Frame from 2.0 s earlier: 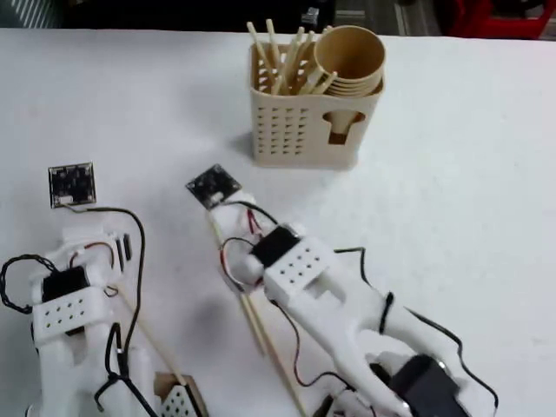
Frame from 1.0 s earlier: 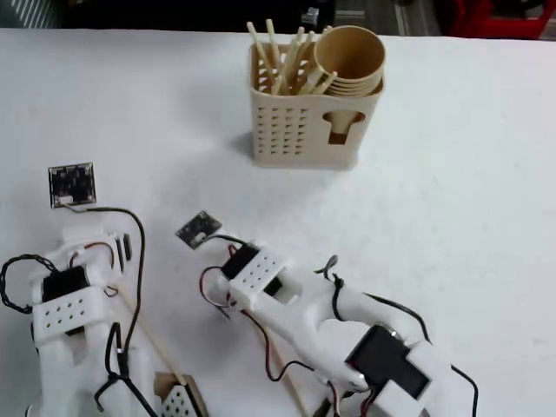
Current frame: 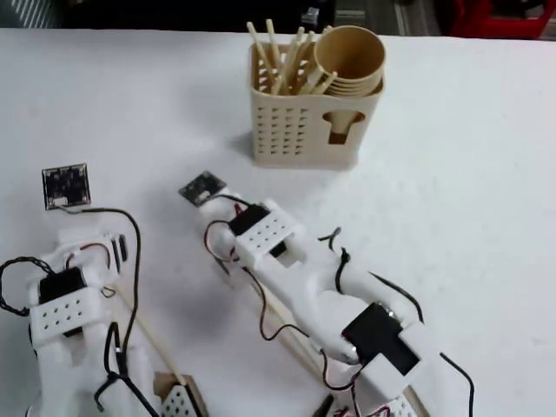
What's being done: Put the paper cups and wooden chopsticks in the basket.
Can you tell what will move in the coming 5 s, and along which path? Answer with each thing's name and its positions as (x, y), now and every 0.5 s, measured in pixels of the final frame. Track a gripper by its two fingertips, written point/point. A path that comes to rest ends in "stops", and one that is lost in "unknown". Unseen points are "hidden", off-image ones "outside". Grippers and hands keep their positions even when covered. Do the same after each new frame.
wooden chopstick: (244, 273) (237, 157) (255, 73) hidden (297, 45) (296, 70) (296, 88) stops
wooden chopstick: (274, 316) (267, 236) hidden hidden (290, 63) hidden hidden (283, 97) stops
left gripper: (103, 270)/(117, 267) (103, 270)/(117, 267) (103, 270)/(117, 267) (103, 270)/(117, 267) (103, 270)/(117, 267) (103, 270)/(117, 267) (103, 270)/(117, 266) (103, 269)/(117, 266) (96, 255)/(116, 252) (97, 288)/(135, 283) (98, 296)/(138, 290)
right gripper: (233, 280)/(244, 271) (240, 200)/(252, 192) (252, 93)/(267, 89) (275, 20)/(291, 18) (284, 18)/(305, 16) (267, 72)/(296, 68) (267, 154)/(292, 147) (282, 228)/(298, 221) (288, 235)/(301, 231) stops

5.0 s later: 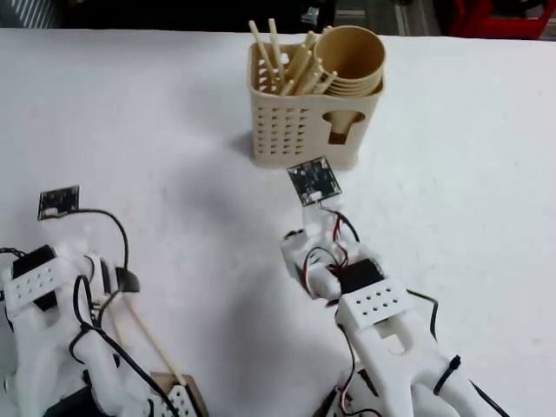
wooden chopstick: (142, 320) (145, 317) (148, 315) (132, 299) (130, 241) (143, 159) (156, 78) (245, 48) (272, 70) (287, 95) (289, 97)
wooden chopstick: (98, 280) (106, 278) (114, 277) (117, 268) (121, 259) (128, 253) (135, 247) stops
left gripper: (98, 296)/(138, 290) (105, 293)/(138, 288) (113, 290)/(139, 287) (114, 282)/(130, 280) (123, 229)/(134, 228) (139, 148)/(150, 148) (155, 68)/(166, 69) (239, 23)/(252, 29) (244, 26)/(266, 35) (215, 53)/(247, 63) (132, 145)/(167, 152)

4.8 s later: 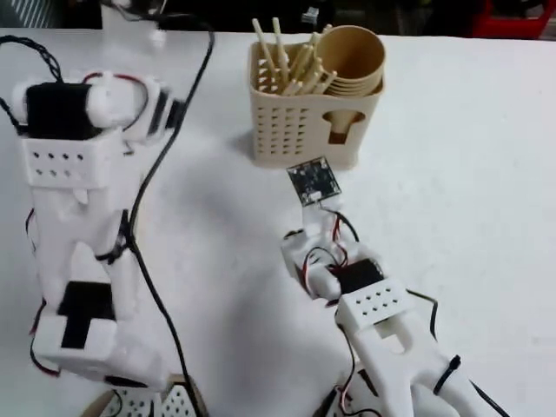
wooden chopstick: (135, 247) (135, 247) (135, 247) (136, 238) (138, 223) (146, 165) (202, 80) (263, 56) (274, 74) hidden (265, 100)
left gripper: (144, 108)/(181, 116) (115, 201)/(147, 206) (122, 242)/(156, 248) (127, 234)/(148, 239) (132, 220)/(143, 224) (142, 169)/(153, 173) (202, 72)/(214, 76) (268, 38)/(281, 43) (279, 38)/(295, 43) (245, 31)/(274, 34) (148, 75)/(182, 81)

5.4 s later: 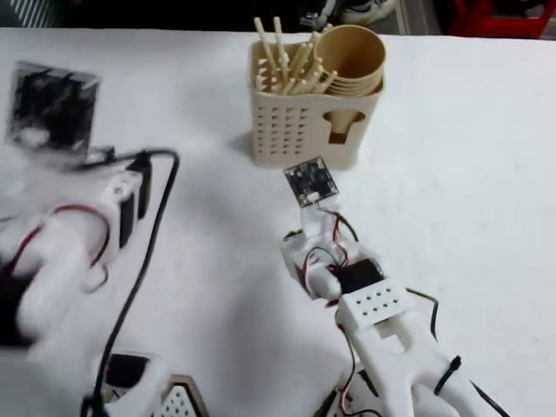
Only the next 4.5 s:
left gripper: (113, 149)/(146, 153) (126, 177)/(154, 179) (139, 205)/(162, 205) (152, 233)/(169, 231) (153, 234)/(170, 233) (161, 258)/(173, 258) (162, 264)/(174, 264) stops
right gripper: (288, 235)/(301, 231) (292, 233)/(304, 230) (297, 231)/(308, 229) (301, 229)/(312, 228) (335, 233)/(345, 231) (347, 261)/(357, 260) (348, 284)/(358, 283) (347, 289)/(358, 288) stops

